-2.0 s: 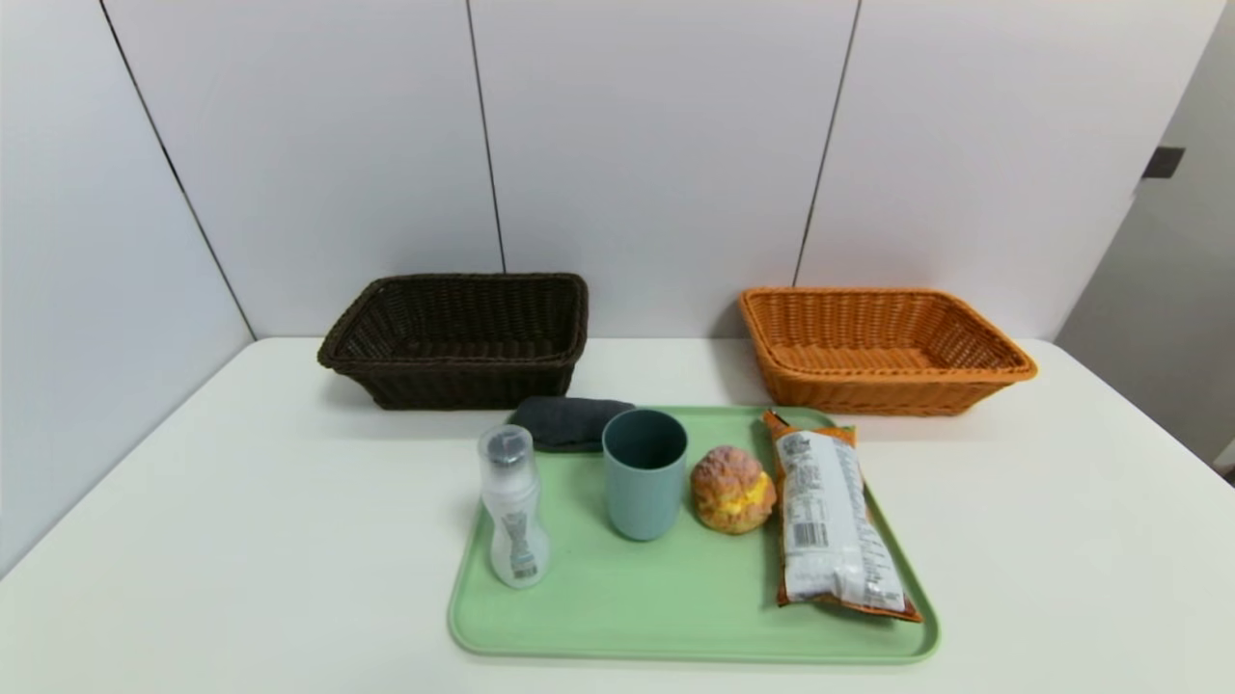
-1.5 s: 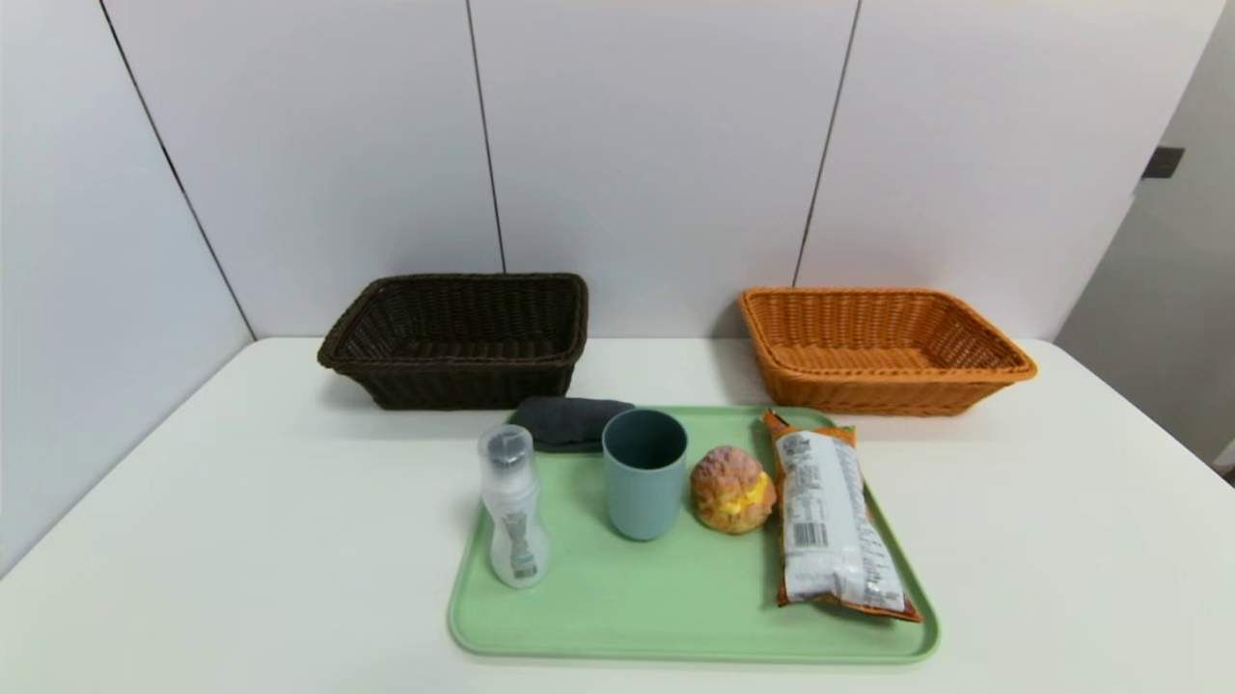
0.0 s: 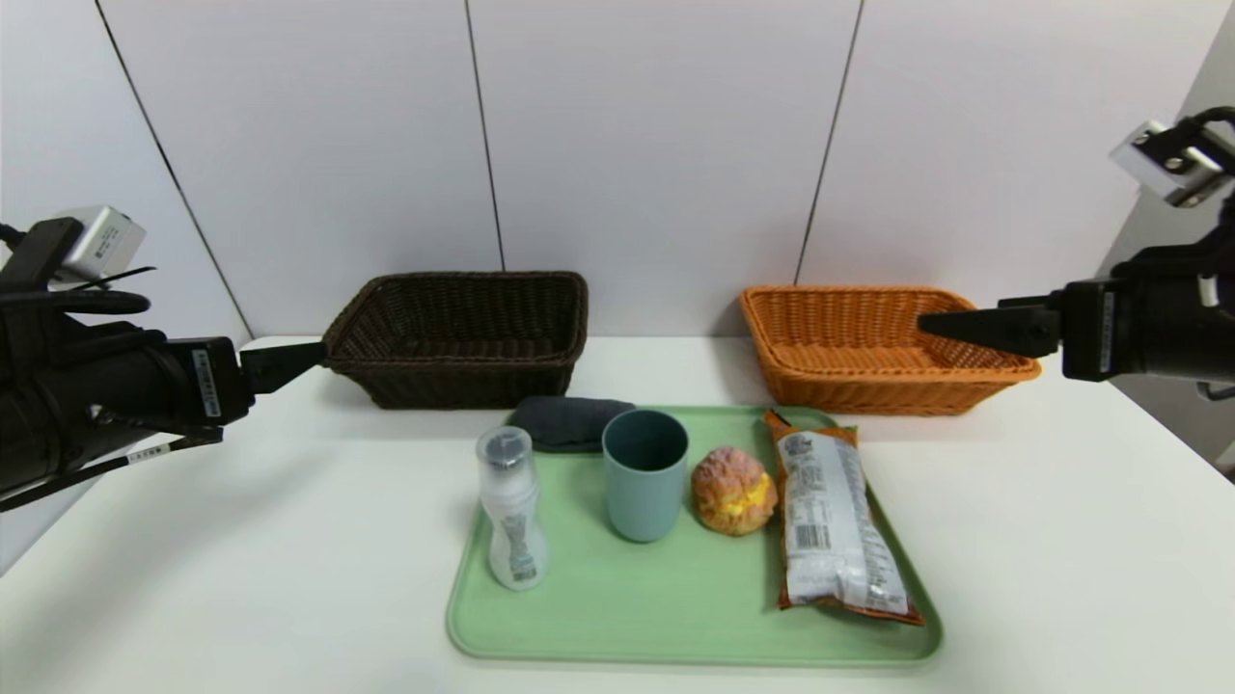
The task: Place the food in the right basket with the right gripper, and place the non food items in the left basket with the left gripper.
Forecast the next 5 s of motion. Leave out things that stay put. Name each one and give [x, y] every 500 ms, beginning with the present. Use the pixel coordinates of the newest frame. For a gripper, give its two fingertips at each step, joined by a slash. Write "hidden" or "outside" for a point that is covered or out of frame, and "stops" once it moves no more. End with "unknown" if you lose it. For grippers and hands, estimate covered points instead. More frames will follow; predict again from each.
orange and white snack bag: [834, 522] [834, 522] [834, 522] [834, 522] [834, 522] [848, 519] [860, 486] [883, 354] [905, 267] [918, 277] [932, 286]
robot's left gripper: [222, 357]/[321, 351] [229, 359]/[328, 353] [223, 379]/[323, 373] [220, 391]/[321, 386] [220, 395]/[320, 390] [220, 397]/[320, 391] [221, 404]/[321, 398] [222, 413]/[322, 407] [217, 410]/[318, 405] stops
robot's right gripper: [928, 314]/[1009, 300] [844, 416]/[926, 398] [818, 467]/[900, 448] [787, 476]/[868, 461] [787, 487]/[868, 470] [800, 482]/[845, 473] [815, 462]/[835, 459] [841, 331]/[861, 328] [902, 206]/[923, 202] [917, 216]/[936, 210] [930, 270]/[947, 265]

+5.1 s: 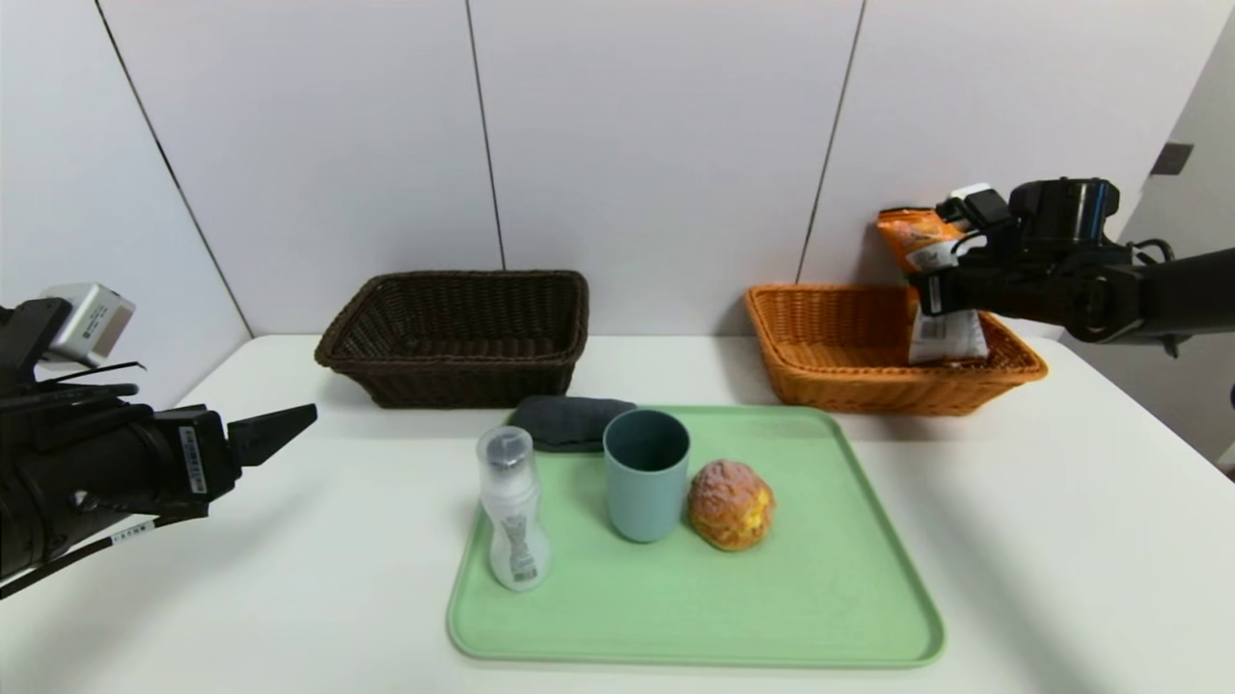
orange and white snack bag: [934, 287] [927, 285] [922, 280] [911, 283] stops
robot's left gripper: [210, 416]/[312, 411] [210, 415]/[312, 411] [210, 415]/[312, 411] [208, 415]/[311, 410] [198, 412]/[301, 406] [179, 408]/[285, 401] [174, 416]/[281, 409] [170, 418]/[278, 412] [175, 420]/[281, 415] [178, 428]/[284, 422] [180, 437]/[286, 431]
robot's right gripper: [928, 275]/[946, 270] [916, 280]/[933, 276] [912, 266]/[929, 262] [901, 266]/[936, 260] [898, 261]/[960, 249] [931, 245]/[1018, 227] [800, 319]/[885, 273] [789, 469]/[863, 405] [745, 486]/[812, 425] [717, 500]/[779, 440] [709, 509]/[769, 453]

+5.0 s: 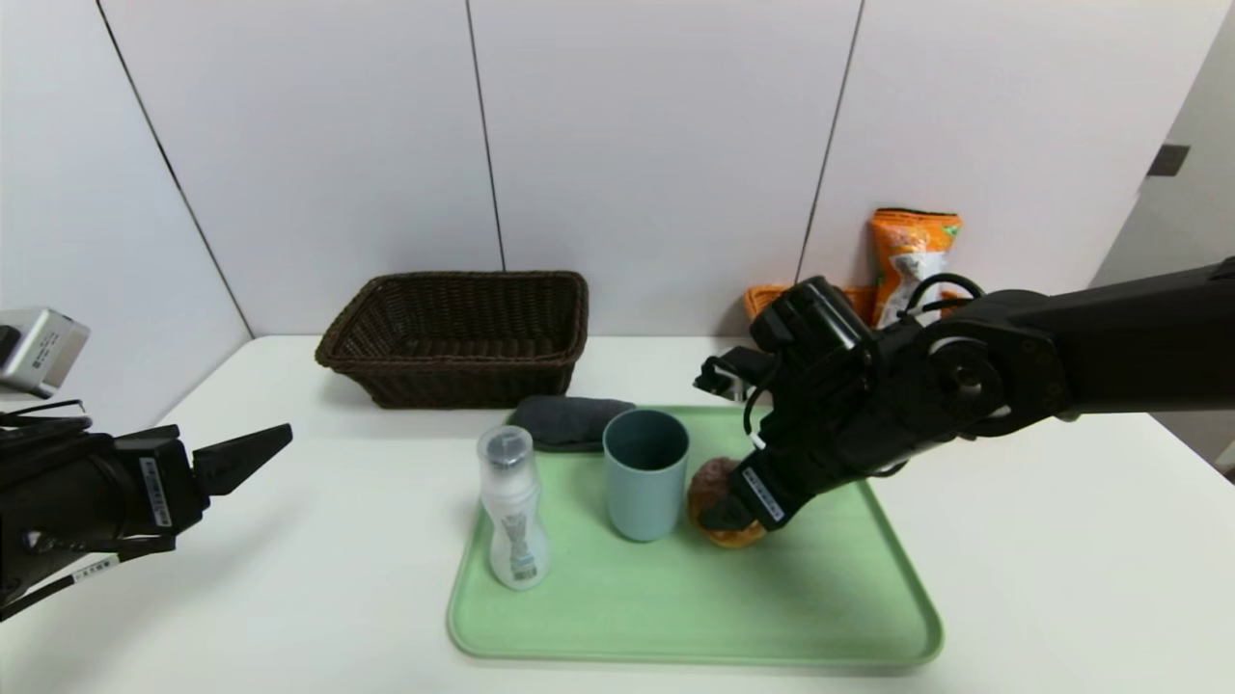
round cream puff bun: [729, 503] [733, 498] [738, 489] [791, 356] [855, 284] [856, 296] [845, 322] [845, 327] [836, 343] stops
robot's right gripper: [709, 509]/[769, 453] [709, 511]/[760, 464] [726, 498]/[754, 471] [762, 374]/[795, 351] [852, 272]/[888, 260] [845, 301]/[877, 291] [835, 326]/[865, 316] [829, 332]/[880, 316] [825, 333]/[886, 313] [842, 281]/[915, 259] [850, 334]/[930, 294]

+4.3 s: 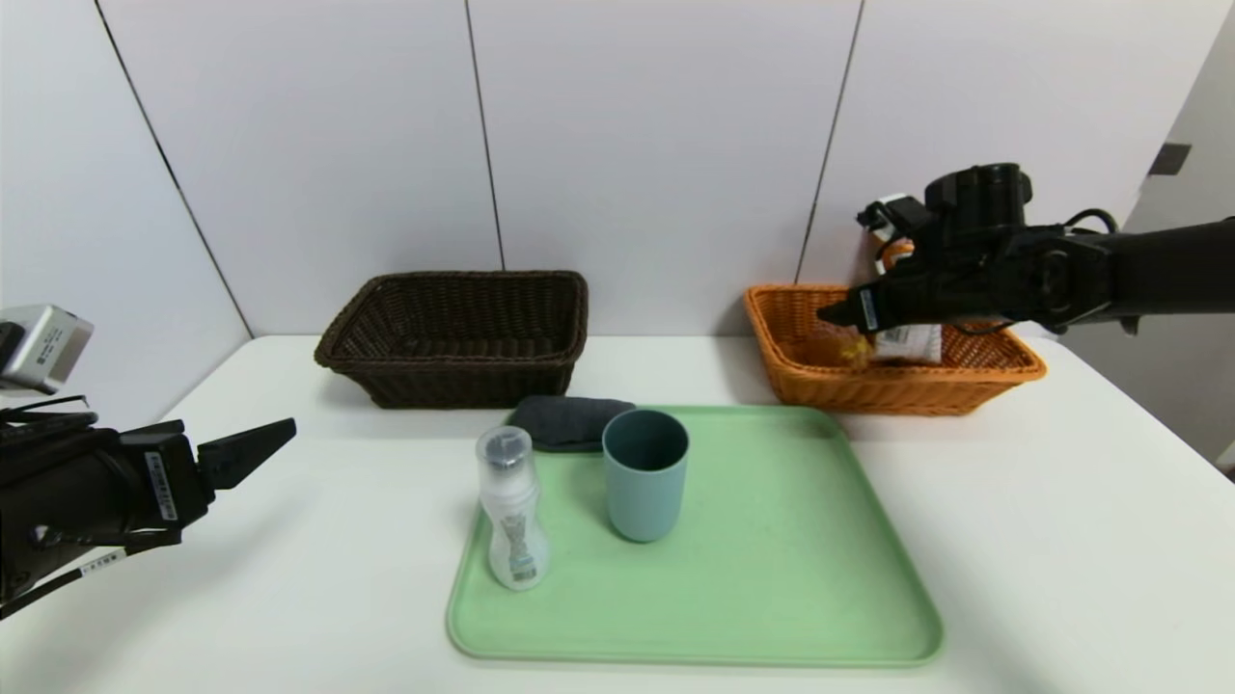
teal cup: [645, 472] [645, 472] [645, 472] [645, 472] [645, 472] [641, 467] [637, 459] [635, 457] [637, 453] [645, 441] [668, 384]
robot's left gripper: [185, 432]/[290, 425] [185, 433]/[289, 426] [184, 449]/[288, 443] [174, 460]/[280, 454] [166, 463]/[273, 457] stops
robot's right gripper: [833, 305]/[900, 284] [853, 278]/[935, 249] [859, 474]/[928, 401] [799, 540]/[864, 462] [723, 532]/[787, 465] [675, 516]/[738, 460] [633, 489]/[696, 435] [594, 483]/[658, 428] [597, 472]/[649, 430] [604, 470]/[647, 435] [622, 414]/[669, 377]

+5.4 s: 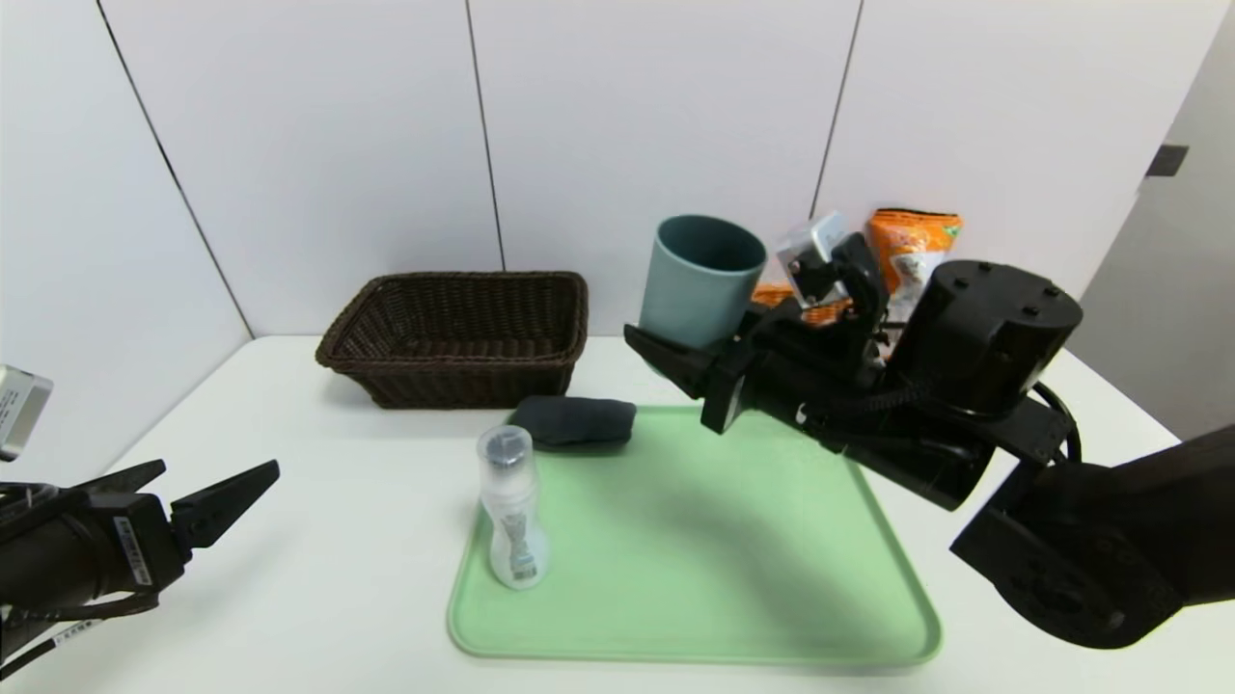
teal cup: [699, 289] [632, 198] [573, 217] [535, 250] [521, 292] [493, 331] [472, 344] stops
robot's left gripper: [166, 472]/[273, 467] [164, 474]/[271, 470] [163, 491]/[270, 487] [159, 491]/[267, 487] [157, 490]/[266, 486] [154, 489]/[262, 485] [155, 463]/[262, 459] [218, 418]/[314, 417] [302, 364]/[399, 360] [395, 421]/[488, 429] [383, 491]/[469, 537]
robot's right gripper: [640, 313]/[693, 282] [581, 218]/[637, 196] [535, 239]/[589, 218] [506, 260]/[556, 239] [508, 296]/[557, 273] [499, 297]/[562, 267] [543, 194]/[620, 169] [713, 202]/[797, 175] [987, 209]/[1099, 190] [1066, 218]/[1190, 203] [1068, 229]/[1193, 213]

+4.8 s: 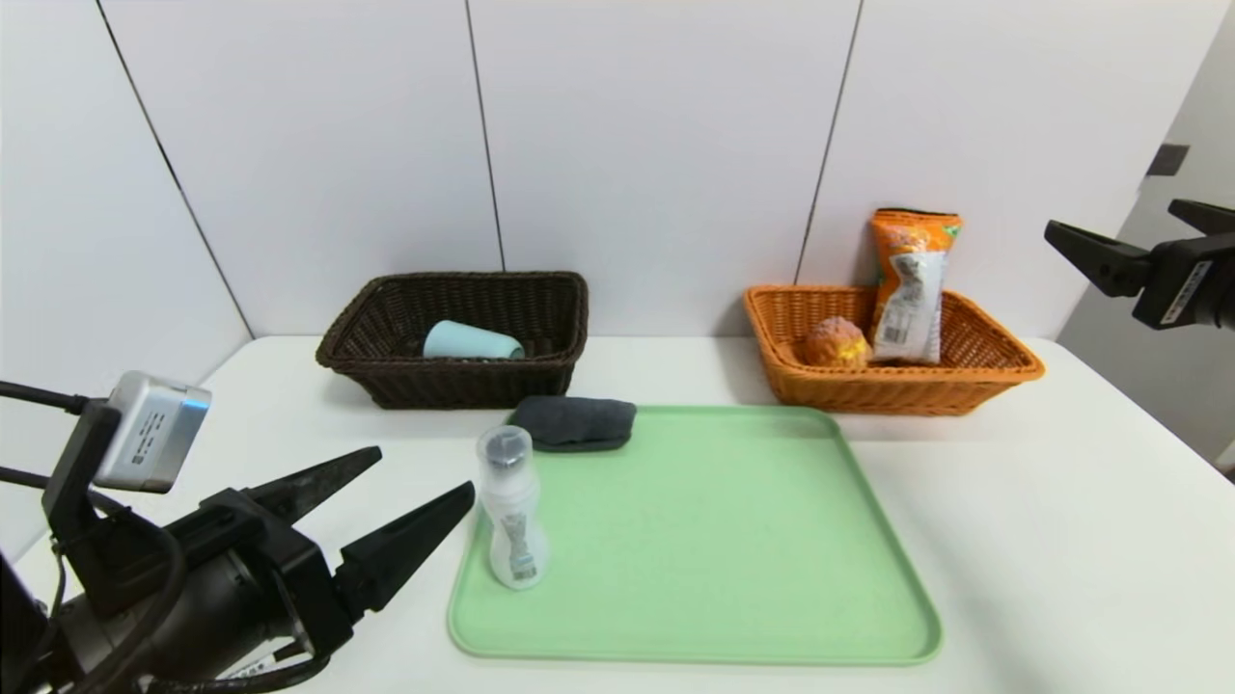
translucent white bottle: [513, 509] [513, 509] [513, 509] [513, 509] [513, 509] [515, 510] [521, 489] [480, 393] [421, 272] [387, 251] [389, 275]
robot's left gripper: [379, 459]/[469, 490] [400, 518]/[485, 577] [454, 504]/[543, 562] [489, 505]/[577, 561] [508, 488]/[596, 534] [522, 498]/[573, 523] [527, 494]/[554, 507] [520, 402]/[550, 413] [429, 251]/[457, 254] [388, 251]/[413, 252] [386, 277]/[409, 278]
robot's right gripper: [1069, 222]/[1195, 207] [1069, 235]/[1194, 219] [1077, 230]/[1201, 220] [1087, 223]/[1211, 215] [1090, 228]/[1213, 223] [1084, 245]/[1206, 239] [1085, 258]/[1206, 252] [1081, 269]/[1201, 262] [1086, 269]/[1205, 264] [1086, 278]/[1204, 274] [1087, 286]/[1206, 282]

